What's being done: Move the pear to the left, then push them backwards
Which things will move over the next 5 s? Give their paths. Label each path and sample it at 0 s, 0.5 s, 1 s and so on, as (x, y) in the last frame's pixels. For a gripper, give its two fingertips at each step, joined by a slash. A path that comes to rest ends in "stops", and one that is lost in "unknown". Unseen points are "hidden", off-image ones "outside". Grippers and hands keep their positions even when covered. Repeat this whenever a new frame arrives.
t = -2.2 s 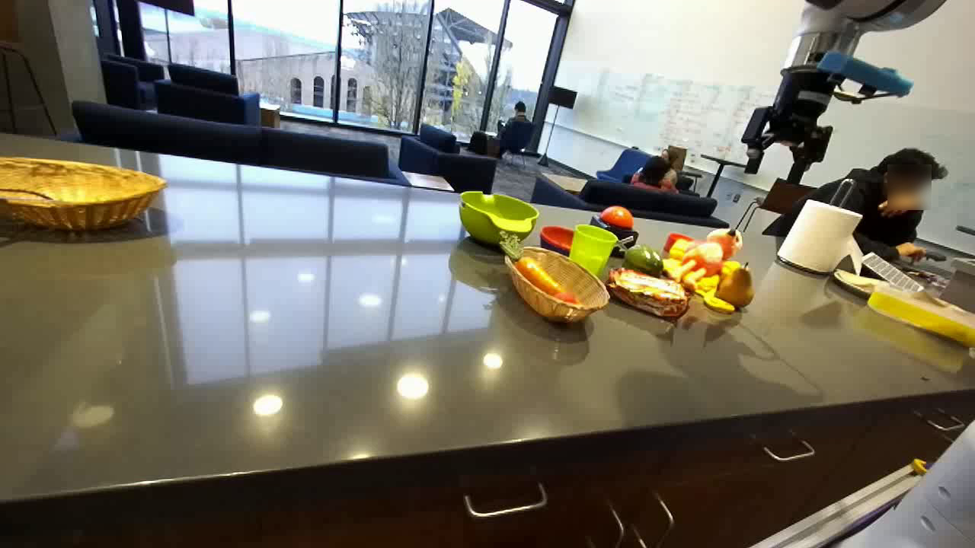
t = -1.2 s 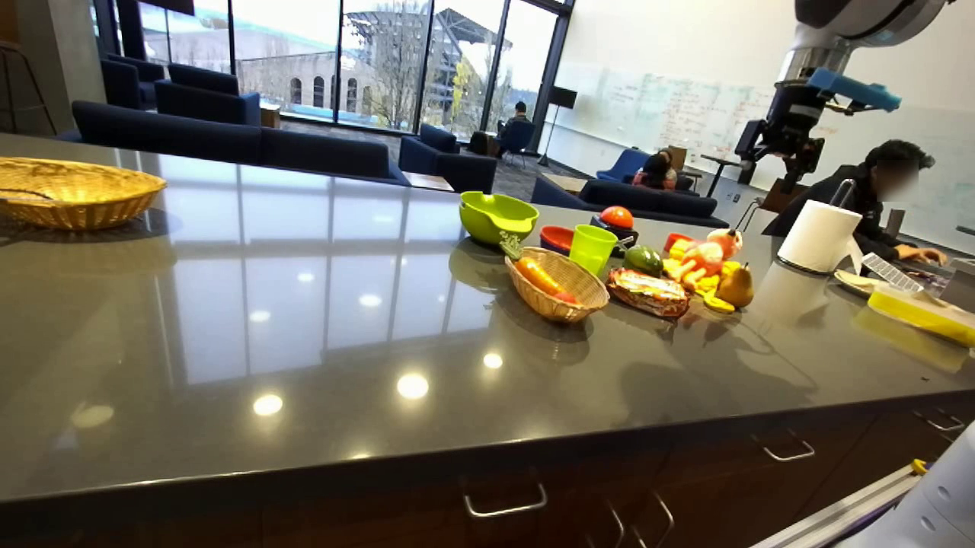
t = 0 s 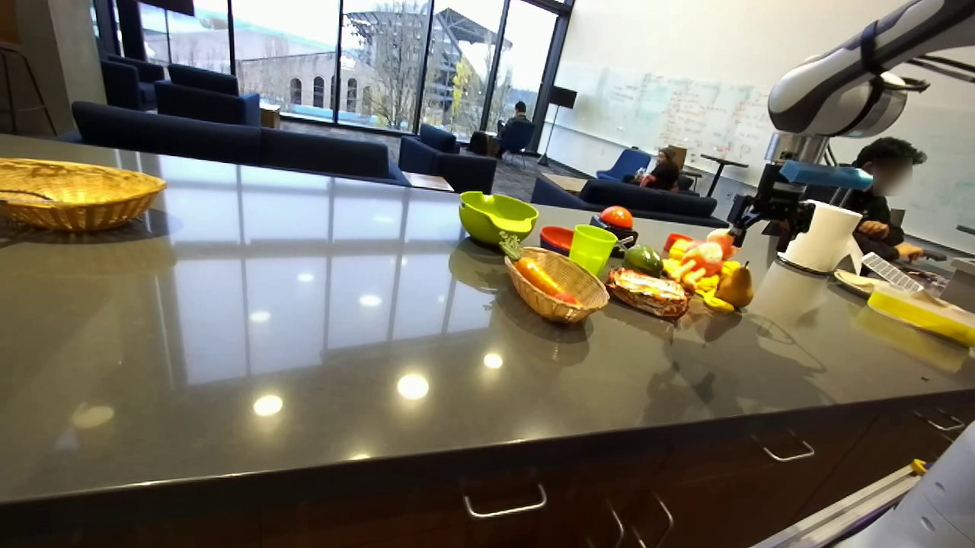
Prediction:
brown pear: (736, 288) (736, 288) (736, 288) (736, 288) (736, 288) (736, 288) (736, 288) (736, 287) (733, 283) (735, 273) (732, 267)
gripper: (778, 252)/(738, 248) (768, 266)/(728, 263) (756, 273)/(736, 272) (748, 274)/(748, 274) (752, 273)/(744, 272) (762, 266)/(733, 263) (757, 265)/(732, 263) (745, 267)/(742, 266) (746, 259)/(744, 259) (755, 247)/(752, 247) (747, 235)/(745, 235)

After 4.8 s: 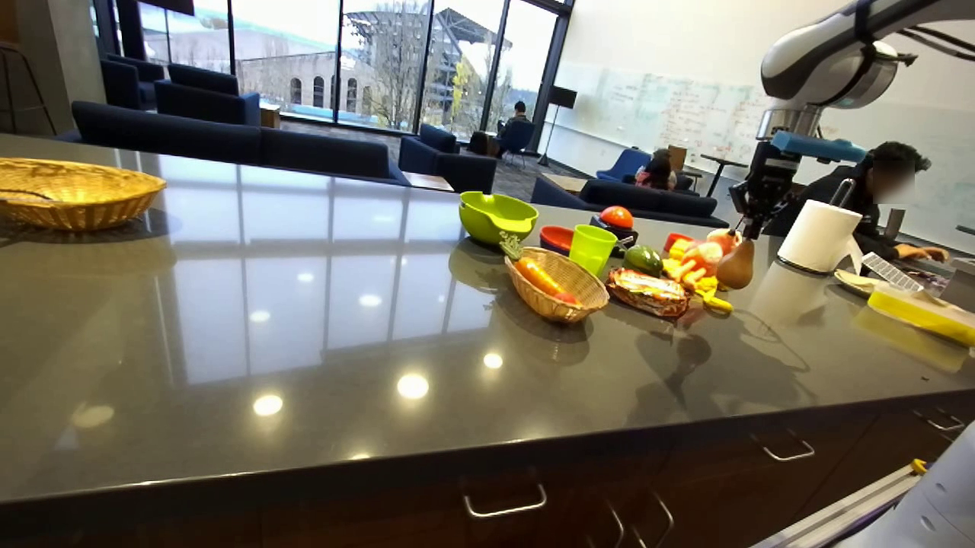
brown pear: (736, 266) (727, 269) (718, 271) (705, 276) (686, 285) (669, 294) (666, 304) (672, 317) (668, 322) (653, 328) (643, 332)
gripper: (751, 240)/(748, 239) (743, 233)/(740, 232) (734, 235)/(731, 234) (721, 241)/(719, 240) (701, 249)/(699, 248) (680, 254)/(678, 253) (675, 267)/(672, 267) (683, 276)/(681, 275) (678, 280)/(676, 279) (664, 288)/(662, 286) (651, 295)/(649, 293)

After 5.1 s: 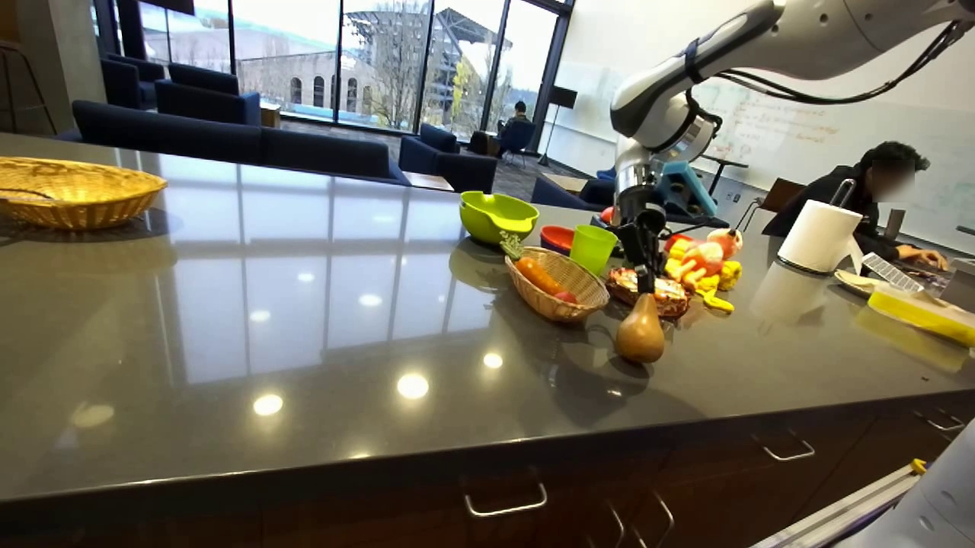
brown pear: (640, 333) (646, 335) (646, 359) (654, 389) (646, 384) stops
gripper: (648, 294)/(647, 293) (646, 294)/(638, 287) (644, 291)/(623, 273) (652, 282)/(628, 262) (681, 286)/(653, 265) (705, 287)/(674, 268) (726, 283)/(693, 264) (737, 279)/(703, 263) (768, 279)/(736, 261) stops

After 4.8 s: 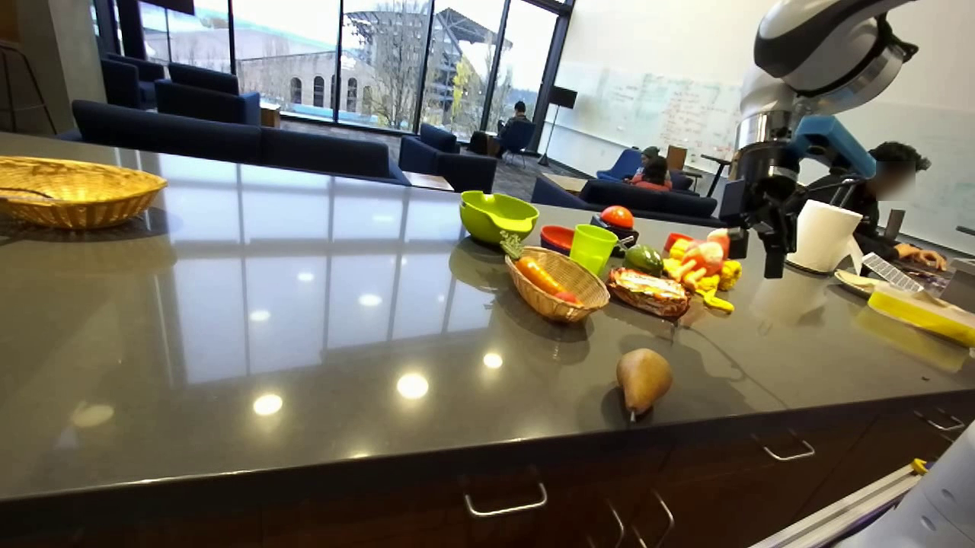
brown pear: (643, 379) (641, 378) (642, 378) (643, 378) (643, 378) (637, 370) (641, 374) (642, 373) (644, 368) (639, 334) (629, 314)
gripper: (770, 279)/(738, 260) (764, 289)/(732, 271) (759, 330)/(726, 315) (753, 358)/(715, 344) (696, 380)/(643, 363) (660, 387)/(598, 371) (667, 385)/(602, 369) (659, 392)/(615, 382) (659, 388)/(618, 378) (654, 354)/(622, 345) (643, 336)/(616, 328)

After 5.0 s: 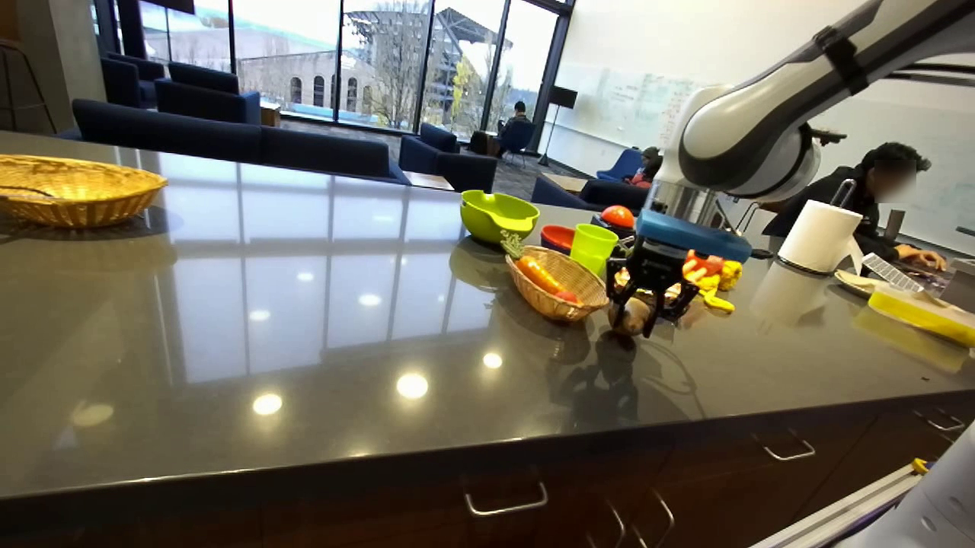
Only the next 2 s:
gripper: (643, 336)/(616, 328) (629, 329)/(606, 322) (635, 329)/(600, 317) (665, 327)/(611, 309) (727, 316)/(677, 301)

